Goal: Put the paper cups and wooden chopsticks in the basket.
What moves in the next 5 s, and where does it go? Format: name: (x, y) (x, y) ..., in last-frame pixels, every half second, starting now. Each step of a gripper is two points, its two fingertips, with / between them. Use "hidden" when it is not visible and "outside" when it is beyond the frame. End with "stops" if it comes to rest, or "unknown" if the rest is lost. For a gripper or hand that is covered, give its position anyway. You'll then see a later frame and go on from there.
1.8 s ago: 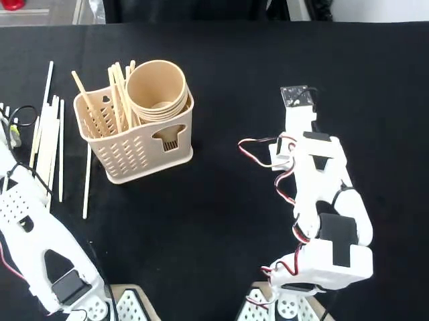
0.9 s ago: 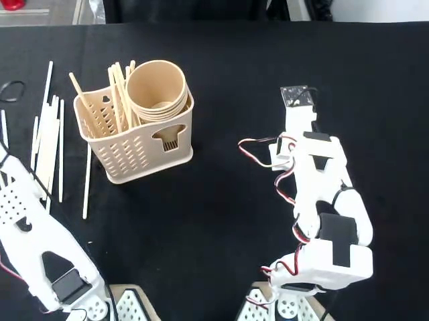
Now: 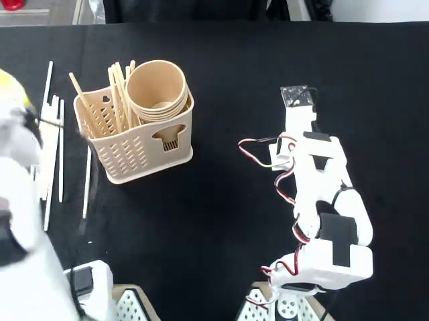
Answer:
wooden chopstick: (8, 110) (65, 83) (96, 99) (113, 117) stops
wooden chopstick: hidden (7, 160) (7, 160) hidden (7, 160) (8, 160) (8, 160) (2, 160) (2, 165) (19, 121) (46, 68)
left gripper: (0, 75)/(0, 70) (55, 59)/(61, 57) (62, 68)/(82, 62) (11, 106)/(35, 100) (0, 139)/(7, 134) (1, 138)/(14, 133) (3, 136)/(11, 133) (0, 131)/(0, 128) outside (0, 45)/(1, 41) (7, 39)/(17, 31)

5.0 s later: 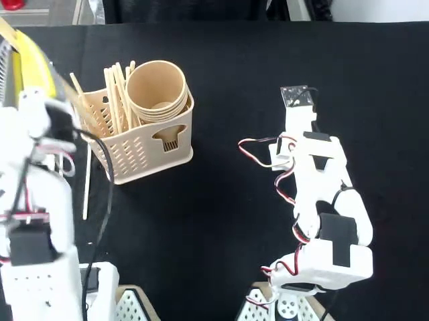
wooden chopstick: (46, 68) (64, 66) (101, 116) stops
wooden chopstick: hidden hidden hidden (48, 146) (47, 146) (44, 146) (44, 147) (31, 139) (27, 144) (24, 148) (20, 152)
wooden chopstick: (51, 148) hidden hidden (51, 148) (50, 148) (46, 148) (48, 154) (36, 150) (55, 174) (74, 198) (92, 221)
wooden chopstick: hidden hidden hidden hidden (41, 155) (40, 154) (46, 155) (32, 147) hidden hidden hidden
wooden chopstick: hidden hidden hidden hidden (43, 159) (42, 158) (47, 157) (34, 150) (32, 153) (30, 157) (28, 160)
wooden chopstick: (52, 175) hidden hidden (52, 175) (51, 175) (49, 176) (45, 182) stops
left gripper: (7, 39)/(17, 31) (50, 51)/(60, 45) (74, 78)/(101, 68) (9, 99)/(37, 85) (18, 128)/(42, 121) (34, 131)/(52, 125) (36, 132)/(43, 130) (17, 119)/(25, 116) (12, 121)/(17, 118) (6, 123)/(8, 120) (0, 126)/(0, 122)

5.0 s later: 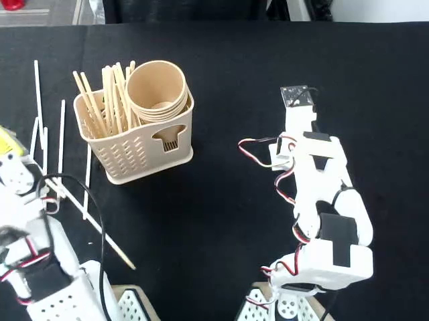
wooden chopstick: (20, 152) (22, 85) (76, 82) (111, 118) stops
wooden chopstick: (92, 221) (109, 223) stops
left gripper: (0, 126)/(0, 122) (12, 70)/(14, 66) (61, 68)/(73, 64) (72, 86)/(99, 76) outside outside outside outside outside outside outside

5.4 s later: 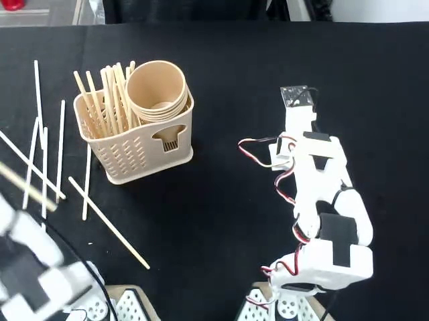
wooden chopstick: (3, 170) (21, 74) (57, 92) (92, 111) (106, 118) stops
wooden chopstick: (28, 160) (28, 160) (28, 160) (28, 160) (28, 160) (28, 160) (21, 158) (8, 151) (11, 128) (26, 104) (45, 88)
left gripper: outside (0, 53)/(0, 49) (13, 66)/(24, 58) (25, 80)/(48, 67) (12, 112)/(25, 101) (3, 139)/(9, 132) (3, 143)/(8, 139) outside (0, 86)/(0, 82) (8, 86)/(14, 81) (29, 84)/(39, 79)

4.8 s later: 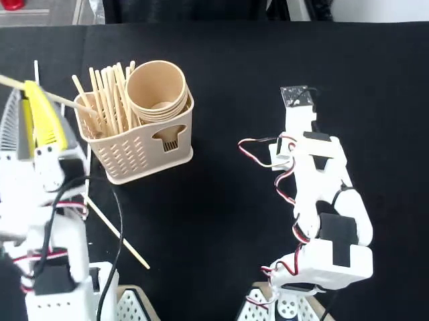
wooden chopstick: (109, 223) (109, 223) (109, 223) (109, 223) (110, 222) (111, 221) (112, 221) (110, 221) (90, 209) (45, 152) (35, 66)
wooden chopstick: (37, 92) (58, 82) (96, 118) stops
wooden chopstick: (88, 167) (88, 167) (88, 167) (88, 167) (88, 167) (88, 167) (88, 167) (85, 169) (78, 173) stops
left gripper: (17, 87)/(27, 81) (48, 80)/(56, 75) (30, 96)/(57, 82) (24, 147)/(48, 137) (32, 179)/(54, 169) (49, 174)/(69, 166) (55, 171)/(73, 162) (66, 184)/(79, 174) (44, 163)/(52, 158) (0, 100)/(6, 95) (0, 39)/(0, 34)

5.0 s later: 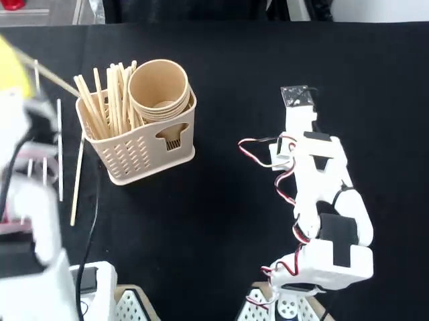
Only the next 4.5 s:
wooden chopstick: (35, 66) (87, 92) (98, 119) stops
wooden chopstick: (45, 183) (45, 183) hidden (45, 183) (45, 183) (45, 183) (35, 173) (21, 154) (24, 140) (50, 89)
left gripper: (0, 39)/(0, 34) (53, 55)/(60, 51) (46, 79)/(81, 69) (15, 119)/(40, 112) (26, 133)/(48, 126) (36, 141)/(51, 136) (30, 130)/(38, 127) (14, 109)/(22, 106) (11, 98)/(19, 95) (23, 59)/(35, 55)

